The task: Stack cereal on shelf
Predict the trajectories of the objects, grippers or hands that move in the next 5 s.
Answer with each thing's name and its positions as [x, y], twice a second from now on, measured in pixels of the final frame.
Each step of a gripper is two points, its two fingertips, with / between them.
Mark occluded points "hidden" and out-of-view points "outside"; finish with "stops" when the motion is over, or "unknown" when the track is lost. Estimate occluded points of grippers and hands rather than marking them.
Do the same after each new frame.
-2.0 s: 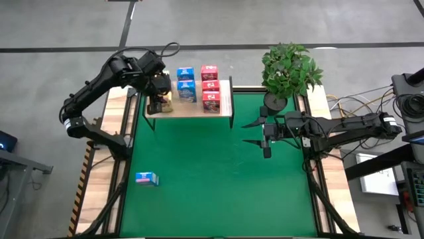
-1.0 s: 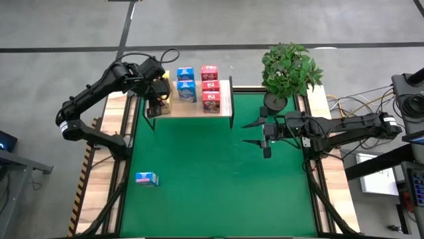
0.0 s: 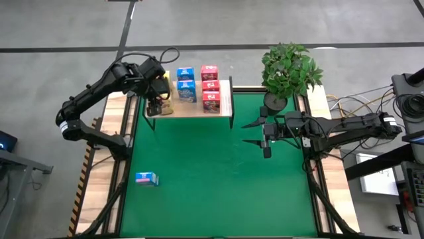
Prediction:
robot's left gripper: [162, 93]/[163, 102] [161, 90]/[163, 99] [178, 91]/[180, 99] [176, 95]/[177, 98] [171, 95]/[172, 98] [170, 95]/[172, 98] [172, 101]/[173, 104] [168, 142]/[168, 146] [157, 172]/[157, 176] [154, 175]/[157, 186] [147, 175]/[149, 187]

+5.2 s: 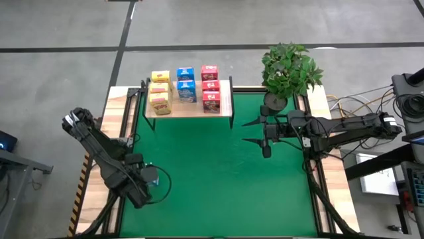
blue cereal box: [147, 179] [147, 179] [147, 179] [168, 173] [183, 151] [189, 129] [187, 114] [187, 107] [187, 103] stops
robot's left gripper: [145, 173]/[147, 184] [147, 173]/[148, 184] [147, 175]/[148, 183] [163, 172]/[163, 179] [178, 148]/[178, 156] [183, 121]/[184, 129] [181, 107]/[182, 115] [183, 99]/[183, 106] [183, 94]/[184, 101] [187, 97]/[188, 104] [187, 96]/[188, 102]

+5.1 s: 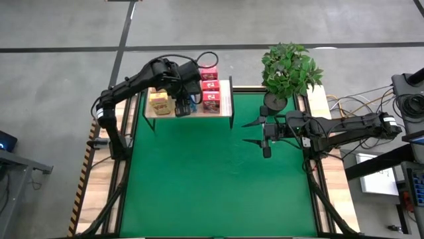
robot's left gripper: [187, 95]/[188, 102] [186, 99]/[186, 106] [188, 98]/[188, 105] [188, 97]/[189, 105] [188, 95]/[189, 103] [184, 92]/[185, 102] [178, 101]/[179, 110] [174, 119]/[173, 129] [167, 124]/[167, 133] [167, 132]/[166, 141] [166, 145]/[165, 150]
robot's right gripper: [242, 139]/[241, 128] [242, 139]/[241, 128] [242, 139]/[241, 128] [242, 139]/[241, 128] [242, 139]/[241, 128] [242, 140]/[241, 128] [242, 140]/[241, 129] [242, 141]/[241, 130] [250, 143]/[249, 132] [259, 143]/[258, 132] [263, 145]/[262, 134]

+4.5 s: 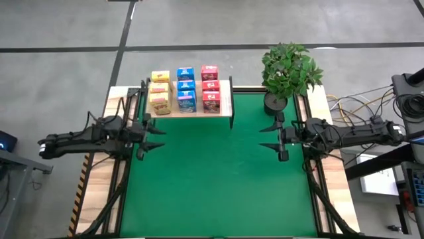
robot's left gripper: [167, 132]/[166, 141] [166, 145]/[165, 150] [166, 154]/[166, 154] [161, 164]/[161, 164] [163, 165]/[163, 165] [167, 156]/[167, 156] stops
robot's right gripper: [259, 143]/[258, 132] [263, 145]/[262, 134] [267, 145]/[266, 134] [270, 145]/[269, 134] [270, 146]/[270, 135] [268, 142]/[268, 132] [267, 139]/[268, 129] stops

